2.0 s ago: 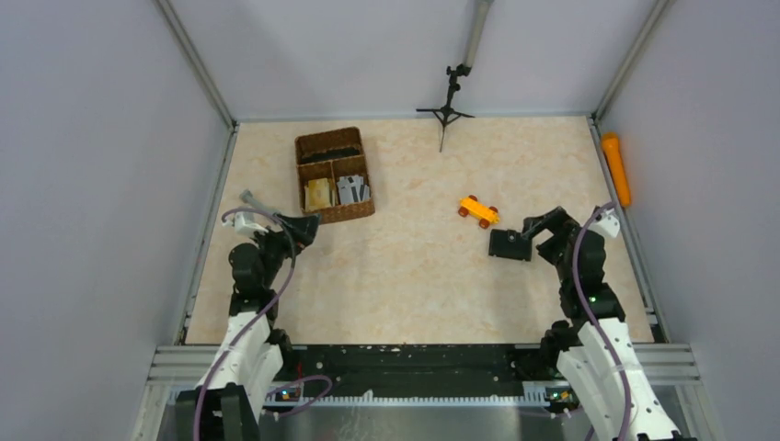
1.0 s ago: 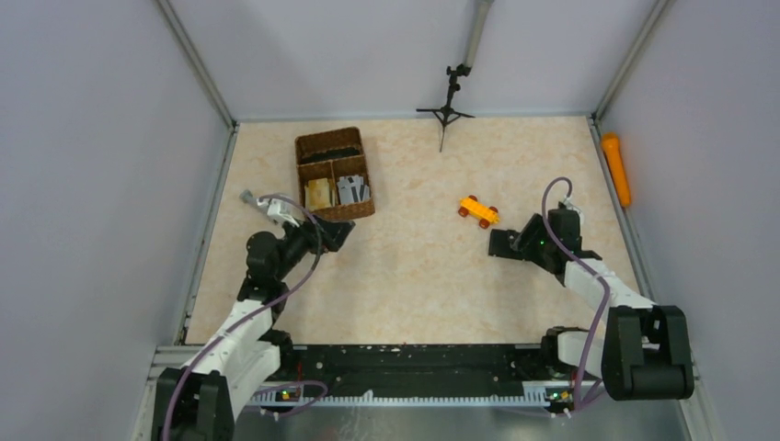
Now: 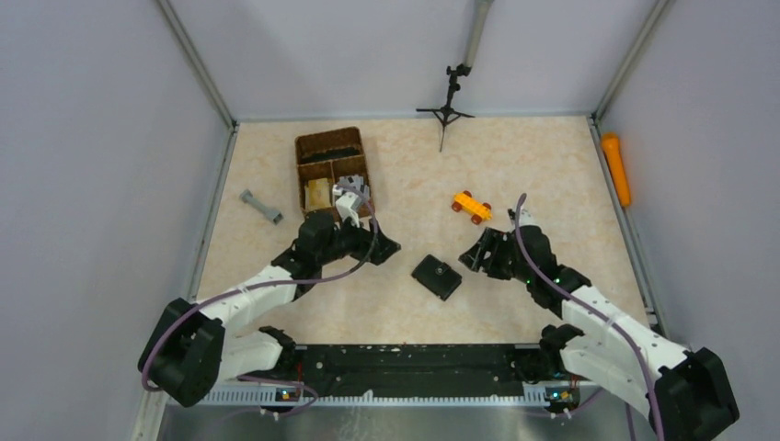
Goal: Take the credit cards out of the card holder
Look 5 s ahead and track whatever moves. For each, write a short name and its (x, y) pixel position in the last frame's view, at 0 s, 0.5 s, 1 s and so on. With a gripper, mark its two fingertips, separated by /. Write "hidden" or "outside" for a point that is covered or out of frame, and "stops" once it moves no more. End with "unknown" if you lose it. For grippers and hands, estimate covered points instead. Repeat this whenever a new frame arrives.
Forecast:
black card holder: (436, 277) (436, 277) (436, 277) (434, 277) (424, 279) (425, 280) (425, 276) (417, 271) (410, 269) stops
robot's left gripper: (380, 238)/(399, 246) (391, 266)/(406, 275) (394, 272)/(408, 280) (394, 277)/(409, 284) (395, 276)/(410, 283) (397, 276)/(409, 282) (397, 276)/(410, 282) (393, 271)/(406, 273) (405, 267)/(405, 267) stops
robot's right gripper: (461, 258)/(478, 262) (456, 266)/(470, 265) (438, 277)/(455, 274) (441, 277)/(462, 273) (426, 291)/(446, 285) (426, 277)/(446, 272) (431, 270)/(434, 269) (426, 266)/(429, 265) (409, 270)/(420, 268) (411, 266)/(430, 263) (443, 259)/(462, 257)

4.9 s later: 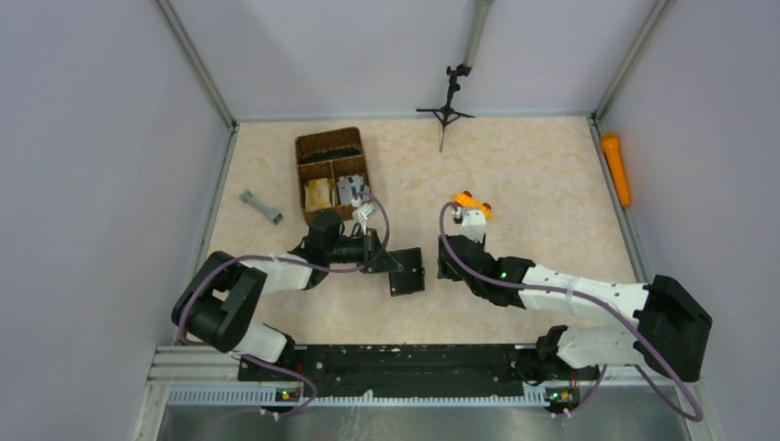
black card holder: (406, 270) (406, 273) (407, 272) (408, 274) (413, 271) (416, 269) (417, 269) (416, 270) (412, 270) hidden (423, 268)
robot's left gripper: (402, 267)/(402, 267) (402, 268)/(403, 268) (404, 268)/(404, 268) (401, 266)/(405, 267) (390, 260)/(401, 264) (391, 269)/(402, 270) (389, 268)/(401, 270) (390, 271)/(402, 273) (378, 256)/(391, 258) (364, 253)/(376, 252) (366, 252)/(378, 251)
robot's right gripper: (440, 260)/(458, 258) (419, 268)/(439, 263) (423, 270)/(431, 268) (432, 275)/(432, 275) (434, 266)/(434, 266) (433, 262)/(433, 262) (445, 273)/(474, 270) (425, 277)/(453, 273) (400, 277)/(432, 267) (406, 280)/(433, 270) (429, 266)/(436, 264)

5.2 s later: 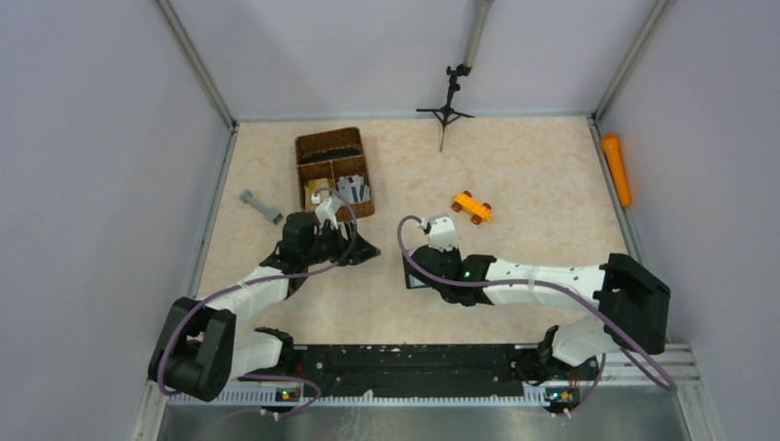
black card holder: (423, 268) (424, 268) (423, 268) (426, 260) (431, 248) (435, 236) (433, 229) (429, 229) (428, 238) (414, 262) (401, 275)
robot's left gripper: (367, 251)/(379, 251) (371, 254)/(382, 254) (376, 259)/(386, 258) (378, 261)/(388, 261) (384, 261)/(392, 260) (392, 254)/(395, 253) (411, 254)/(409, 248) (414, 242)/(408, 235) (410, 238)/(409, 237) (399, 258)/(399, 258) (387, 275)/(387, 275)
robot's right gripper: (437, 267)/(446, 265) (441, 271)/(453, 269) (427, 271)/(434, 270) (435, 275)/(435, 275) (430, 261)/(431, 261) (428, 245)/(429, 245) (429, 239)/(429, 238) (432, 241)/(432, 241) (430, 251)/(435, 248) (425, 276)/(445, 275) (426, 281)/(442, 278)

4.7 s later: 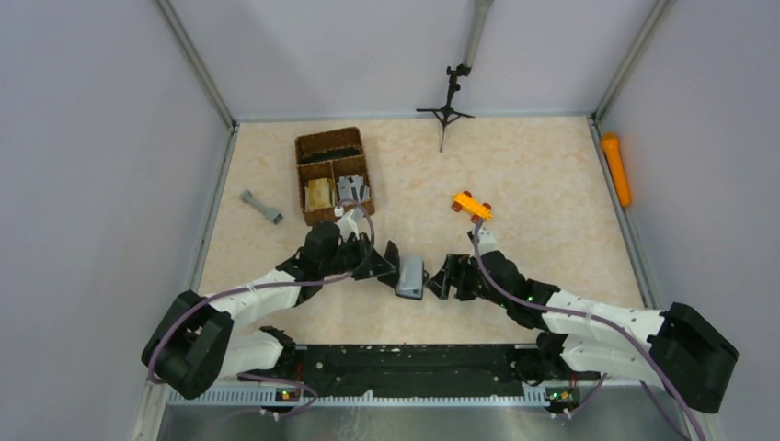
black card holder: (405, 273) (399, 277) (396, 287) (399, 292) (400, 294) (400, 294) (396, 289) (395, 284) (395, 269) (399, 259) (403, 257)
grey credit card with black stripe: hidden hidden (403, 295) (407, 299) (409, 302) (409, 303) (406, 296) (406, 289) (406, 274) (411, 264) (416, 262)
robot's left gripper: (395, 268)/(395, 268) (384, 276)/(384, 276) (378, 286)/(378, 286) (379, 288)/(379, 288) (381, 288)/(386, 288) (380, 291)/(391, 289) (382, 291)/(382, 291) (381, 285)/(381, 285) (386, 270)/(386, 270) (389, 259)/(389, 259) (391, 258)/(391, 258)
robot's right gripper: (427, 283)/(449, 281) (424, 280)/(437, 278) (402, 286)/(420, 283) (395, 287)/(407, 286) (388, 287)/(394, 286) (388, 290)/(394, 289) (399, 284)/(415, 281) (416, 293)/(442, 288) (420, 288)/(438, 295) (422, 270)/(428, 282) (423, 271)/(424, 277)

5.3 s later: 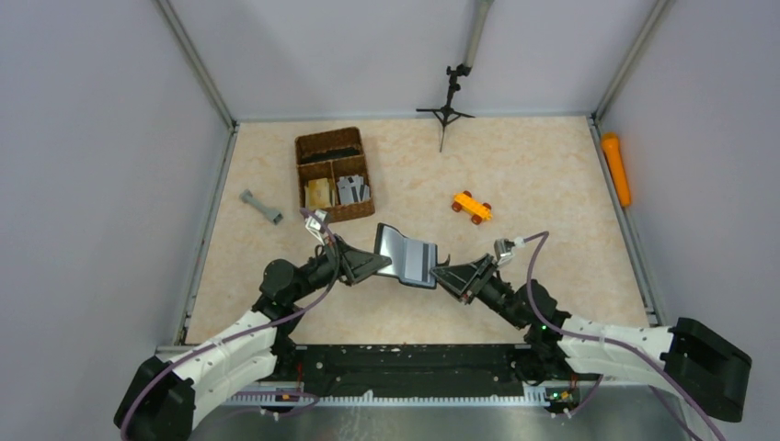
black card holder: (406, 257) (406, 257) (408, 258) (412, 259) (418, 260) (423, 261) (411, 267) (405, 269) (405, 265) (407, 257) (409, 263)
robot's left gripper: (391, 259)/(391, 259) (391, 260)/(391, 260) (393, 262)/(393, 262) (394, 262)/(394, 262) (381, 261)/(388, 258) (391, 267)/(396, 266) (405, 269)/(409, 268) (408, 272)/(410, 272) (406, 268)/(406, 268) stops

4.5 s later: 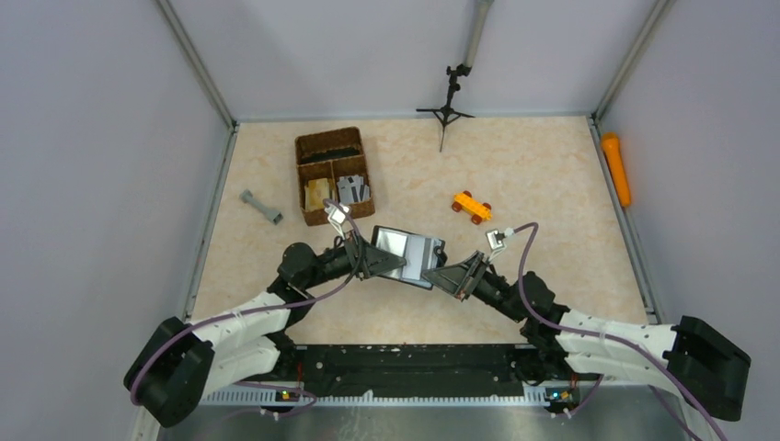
black card holder: (407, 257) (409, 263) (411, 270) (411, 269) (408, 272) (407, 272) (413, 267) (420, 271) (421, 274) (428, 273) (447, 266)
grey credit card with black stripe: (417, 259) (419, 265) (420, 271) (421, 270) (418, 272) (417, 273) (419, 270) (417, 273) (414, 274) (403, 269) (385, 256)
robot's left gripper: (406, 261)/(407, 261) (409, 266)/(409, 266) (411, 274)/(411, 274) (410, 281)/(411, 280) (407, 279)/(413, 278) (409, 274)/(410, 274) (412, 275)/(412, 275) (410, 279)/(410, 279) (412, 281)/(413, 280) (402, 273)/(402, 273) (371, 246)/(371, 246)
robot's right gripper: (421, 273)/(421, 273) (423, 279)/(423, 279) (428, 284)/(429, 284) (429, 281)/(429, 282) (424, 285)/(425, 285) (420, 285)/(421, 285) (422, 278)/(424, 278) (430, 275)/(430, 275) (427, 277)/(427, 277) (439, 272)/(440, 272) (459, 261)/(460, 261)

